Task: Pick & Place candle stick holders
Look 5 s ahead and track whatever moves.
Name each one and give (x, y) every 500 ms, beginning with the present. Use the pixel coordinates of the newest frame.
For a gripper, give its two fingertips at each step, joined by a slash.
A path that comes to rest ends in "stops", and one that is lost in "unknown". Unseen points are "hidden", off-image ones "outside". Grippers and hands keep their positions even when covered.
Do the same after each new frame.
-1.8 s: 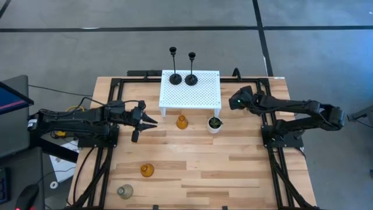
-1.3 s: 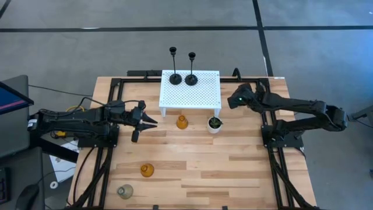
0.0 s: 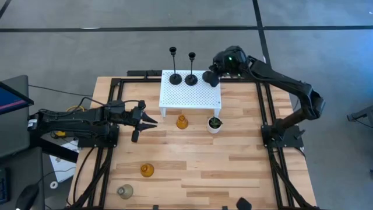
robot's right gripper: (210, 68)/(210, 68) (208, 69)/(208, 69) (208, 70)/(208, 70) (208, 71)/(208, 71) (207, 70)/(207, 70) (204, 70)/(204, 70) (203, 71)/(205, 69) (210, 69)/(214, 63) (228, 90)/(229, 87) (223, 110)/(223, 110) (213, 120)/(213, 120)

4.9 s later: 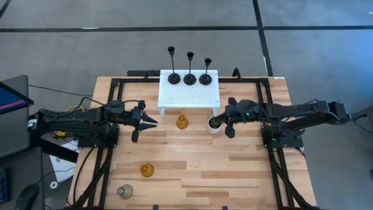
robot's left gripper: (158, 122)/(157, 125) (161, 126)/(160, 128) (163, 130)/(162, 132) (163, 134)/(162, 137) (169, 132)/(170, 135) (173, 129)/(175, 132) (177, 127)/(179, 129) (176, 122)/(178, 124) (176, 122)/(178, 124) (176, 122)/(178, 124) (179, 122)/(181, 125)
robot's right gripper: (214, 118)/(214, 118) (209, 125)/(209, 125) stops

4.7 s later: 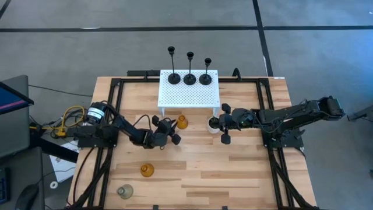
robot's left gripper: (176, 120)/(178, 122) (180, 122)/(182, 125) (180, 122)/(182, 125) (176, 132)/(176, 132) (157, 142)/(157, 142) (152, 152)/(152, 152) (140, 162)/(140, 162) (118, 192)/(118, 192) outside outside (116, 209)/(115, 209)
robot's right gripper: (209, 125)/(209, 125) (210, 125)/(210, 125) (210, 125)/(210, 125) (210, 125)/(210, 125) (210, 124)/(210, 124) (203, 121)/(203, 121) (194, 129)/(194, 129) (187, 131)/(187, 131) (188, 129)/(188, 129) (195, 130)/(195, 130) (197, 133)/(197, 133)

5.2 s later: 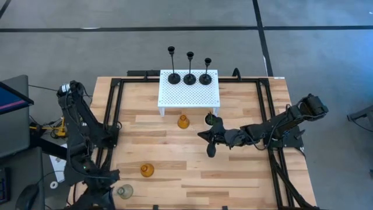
grey-green glass vase: (125, 191) (125, 191) (125, 191) (125, 191) (127, 187) (129, 175) (129, 165) (129, 161) (129, 161) (133, 157) (139, 151)
robot's left gripper: outside outside (119, 196)/(119, 196) (116, 200)/(116, 200) (123, 198)/(123, 198) (129, 182)/(129, 182) (134, 168)/(134, 168) (125, 173)/(125, 173) (121, 169)/(121, 169) (123, 160)/(123, 160) (132, 148)/(132, 148)

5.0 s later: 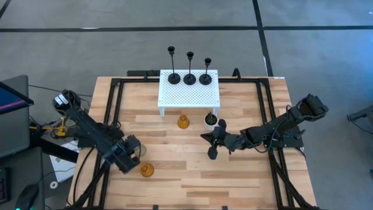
grey-green glass vase: (139, 151) (149, 145) (159, 140) (163, 138) stops
robot's left gripper: (132, 147)/(132, 147) (142, 141)/(142, 141) (156, 135)/(156, 135) (156, 135)/(156, 135) (156, 142)/(156, 142) (156, 146)/(156, 146) (156, 143)/(156, 143) (159, 141)/(159, 141) (159, 139)/(159, 139) (158, 133)/(158, 133) (157, 133)/(157, 133)
robot's right gripper: (201, 136)/(201, 136) (201, 136)/(201, 136) (201, 136)/(201, 136) (201, 136)/(201, 136) (201, 136)/(201, 136) (201, 140)/(201, 140) (201, 141)/(201, 141) (200, 136)/(200, 136) (202, 137)/(202, 137) (202, 133)/(202, 133) (208, 129)/(208, 129)

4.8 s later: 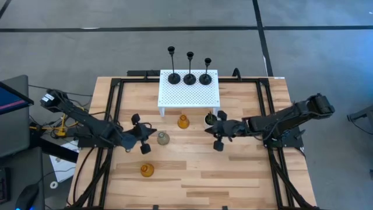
robot's left gripper: (157, 130)/(157, 130) (155, 137)/(155, 137) stops
robot's right gripper: (205, 131)/(205, 131) (214, 130)/(214, 130) (215, 132)/(215, 132) (215, 132)/(215, 132) (217, 130)/(217, 130) (218, 130)/(218, 130) (218, 130)/(218, 130) (219, 129)/(219, 129) (222, 128)/(222, 128) stops

